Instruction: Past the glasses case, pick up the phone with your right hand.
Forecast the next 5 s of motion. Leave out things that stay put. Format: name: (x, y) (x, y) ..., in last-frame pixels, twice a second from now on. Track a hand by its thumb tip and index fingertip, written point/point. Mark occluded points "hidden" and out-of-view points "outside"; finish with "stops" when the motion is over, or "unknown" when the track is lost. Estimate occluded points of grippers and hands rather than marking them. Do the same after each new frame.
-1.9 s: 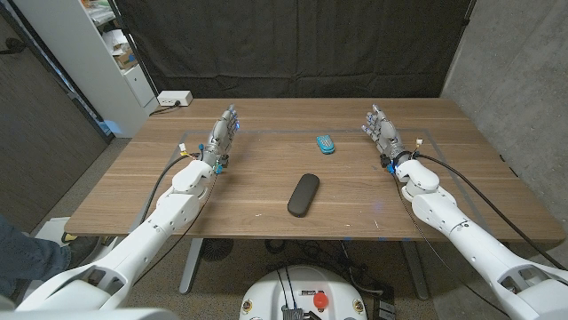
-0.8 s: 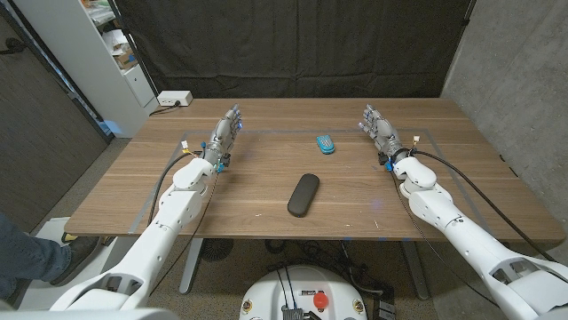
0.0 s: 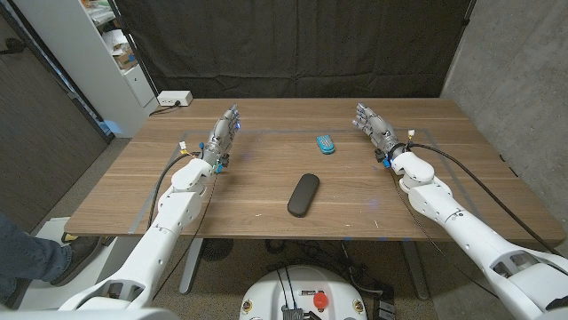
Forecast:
right robot hand: (362, 115)/(359, 103) (358, 115)/(354, 104) (353, 114)/(350, 103) (347, 114)/(343, 102) (341, 114)/(337, 102) (335, 116)/(333, 102) (331, 116)/(330, 102) (326, 115)/(329, 103) (324, 117)/(328, 104) (321, 119)/(328, 105) (320, 122)/(326, 106)

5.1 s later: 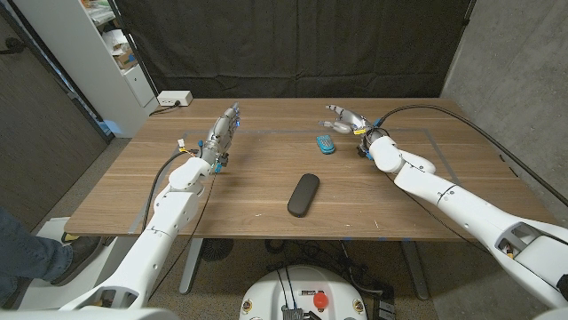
right robot hand: (319, 123)/(326, 107) (318, 127)/(325, 109) (318, 132)/(324, 112) (318, 134)/(324, 114) (319, 136)/(324, 117) (319, 138)/(323, 120) (319, 141)/(324, 123) (319, 146)/(324, 126) (319, 149)/(324, 129) stops

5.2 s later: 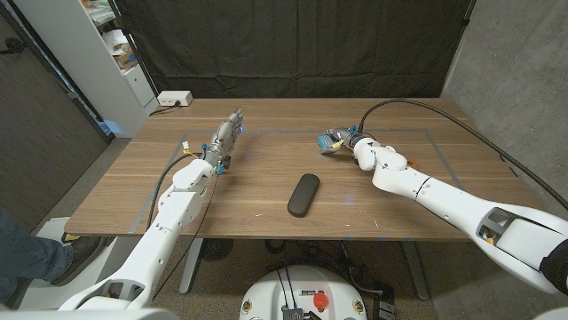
turquoise toy phone: (326, 143) (328, 142) (329, 142) (330, 141) (330, 140) (331, 138) (332, 134) (333, 129) (333, 124) (330, 119) (327, 114)
right robot hand: (320, 151)/(326, 132) (323, 150)/(328, 132) (324, 150)/(328, 132) (324, 149)/(328, 132) (325, 148)/(328, 131) (326, 145)/(329, 129) (328, 140)/(330, 125) (328, 134)/(331, 120) (328, 129)/(331, 114) (326, 122)/(327, 109) (324, 118)/(325, 105)

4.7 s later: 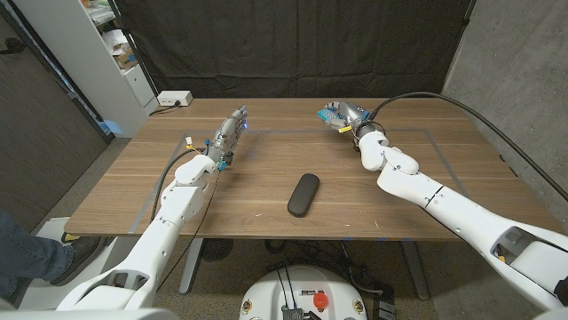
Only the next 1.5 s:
turquoise toy phone: (328, 116) (327, 112) (328, 108) (329, 104)
right robot hand: (325, 120)/(326, 107) (324, 116)/(324, 103) (325, 113)/(325, 99) (327, 110)/(326, 95)

